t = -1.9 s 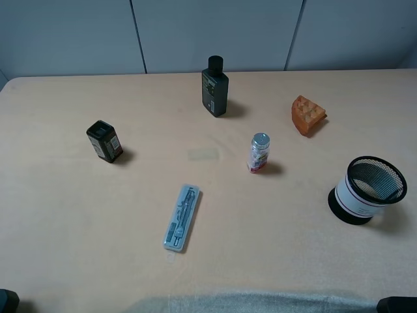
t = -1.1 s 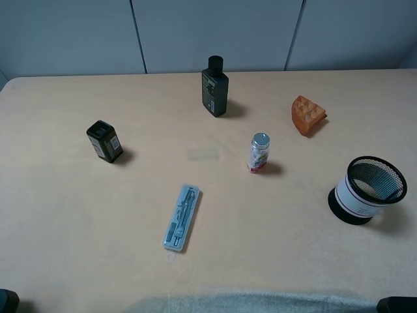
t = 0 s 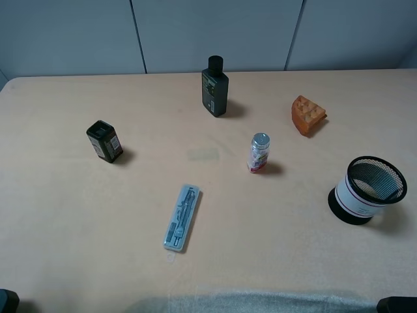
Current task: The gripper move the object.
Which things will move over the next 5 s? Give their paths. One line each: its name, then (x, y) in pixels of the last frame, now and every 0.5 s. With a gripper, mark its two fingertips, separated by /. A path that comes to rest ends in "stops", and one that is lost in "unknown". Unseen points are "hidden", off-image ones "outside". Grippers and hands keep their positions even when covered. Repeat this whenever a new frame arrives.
black robot gripper: outside outside outside (44, 37)/(3, 18) (111, 34)/(73, 17) (169, 40)/(135, 23) (207, 64)/(174, 40) (214, 78)/(186, 55) (213, 89)/(190, 67) (217, 94)/(196, 72) (222, 96)/(202, 75)

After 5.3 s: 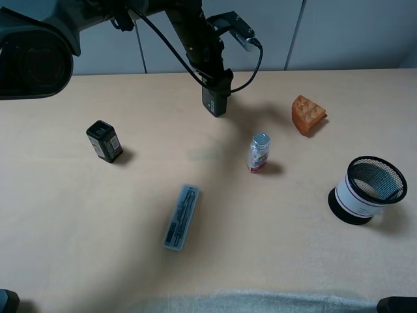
tall black bottle with round cap: (215, 87) (215, 87) (215, 87) (215, 87) (216, 82) (215, 73) (210, 63) (203, 48) (197, 24) (174, 41) (152, 64)
black robot gripper: (225, 96)/(205, 76) (223, 95)/(207, 78) (221, 93)/(210, 81) (221, 92)/(210, 80) (222, 87)/(210, 75) (223, 78)/(209, 66) (219, 68)/(205, 56) (214, 53)/(197, 41) (208, 27)/(190, 17) (187, 44)/(168, 33) (165, 67)/(146, 57)

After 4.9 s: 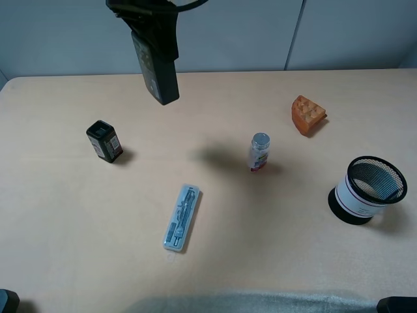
tall black bottle with round cap: (154, 58) (137, 100) (128, 141) (132, 165) (137, 179) (139, 182) (137, 187) stops
black robot gripper: (168, 61)/(149, 50) (149, 103)/(131, 92) (140, 145)/(123, 133) (144, 172)/(128, 159) (147, 187)/(132, 174) (149, 191)/(134, 178) (147, 196)/(131, 182) (150, 196)/(131, 181) (152, 195)/(129, 179) (149, 190)/(124, 172) (145, 181)/(118, 164)

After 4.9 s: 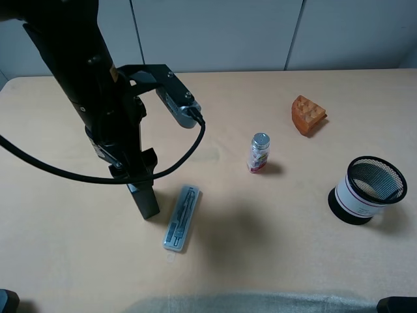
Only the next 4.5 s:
black robot gripper: (146, 185)/(120, 167) (138, 159)/(107, 147) (105, 114)/(68, 98) (64, 76)/(19, 60) outside outside outside outside outside outside

